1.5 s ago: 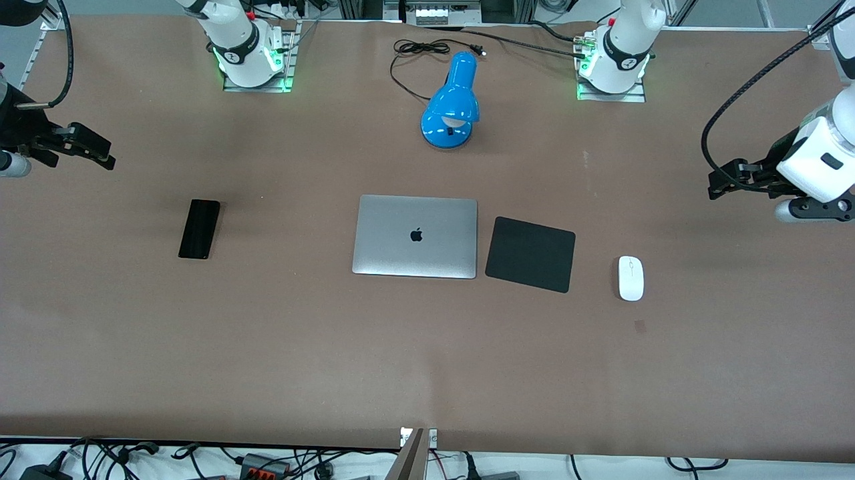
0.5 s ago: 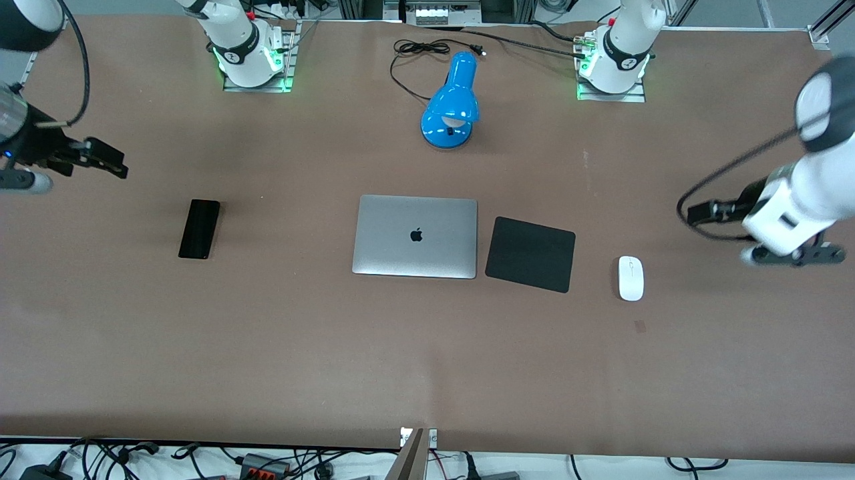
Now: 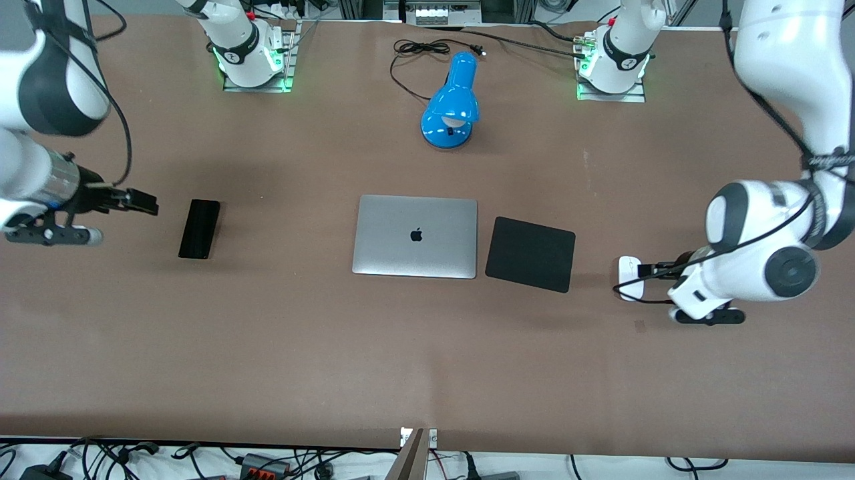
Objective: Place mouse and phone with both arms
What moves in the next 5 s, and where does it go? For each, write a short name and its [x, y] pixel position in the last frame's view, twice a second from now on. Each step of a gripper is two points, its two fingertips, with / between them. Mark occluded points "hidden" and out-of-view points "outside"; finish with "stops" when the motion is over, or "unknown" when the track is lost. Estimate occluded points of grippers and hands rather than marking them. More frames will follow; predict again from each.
white computer mouse: [631, 277] [631, 277] [631, 277] [631, 277] [631, 277] [632, 279] [594, 270] [556, 260] [542, 252] stops
robot's left gripper: [642, 271]/[682, 271] [618, 272]/[656, 273] [613, 275]/[649, 277] [616, 278]/[651, 281] [616, 279]/[647, 281] [619, 280]/[642, 282] [581, 274]/[603, 275] [538, 258]/[561, 257] [528, 254]/[551, 254] [524, 251]/[547, 251] [523, 255]/[558, 255]
robot's right gripper: [110, 209]/[154, 210] [140, 226]/[180, 230] [168, 232]/[203, 236] [176, 224]/[208, 229] [184, 224]/[215, 230] stops

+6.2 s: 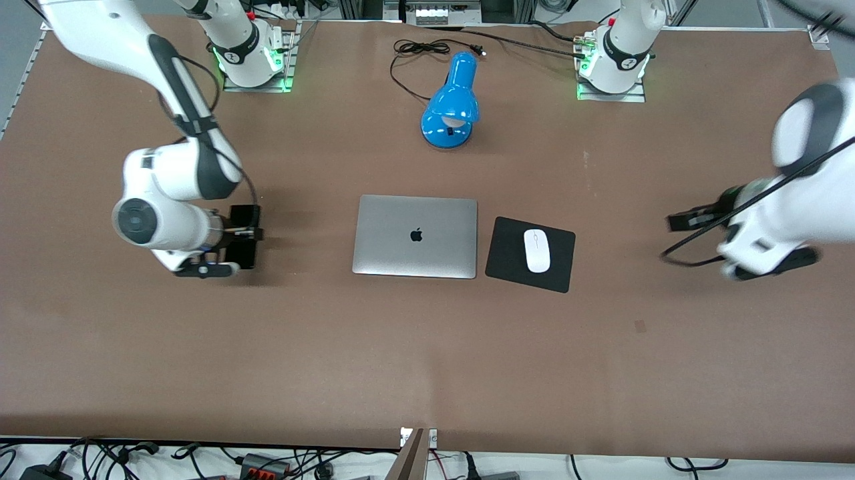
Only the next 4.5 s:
black phone: [243, 236] [283, 240] [315, 241] stops
robot's left gripper: [670, 221]/[716, 209] [650, 199]/[700, 191] [653, 201]/[703, 192] [690, 202]/[742, 197] [692, 195]/[744, 190] stops
robot's right gripper: [227, 236]/[256, 236] [284, 241]/[312, 244] [303, 238]/[330, 242] [300, 240]/[331, 245] [268, 253]/[306, 258] [168, 258]/[213, 263] [42, 231]/[94, 231] [36, 225]/[90, 225] [57, 190]/[108, 190] [56, 180]/[107, 179]

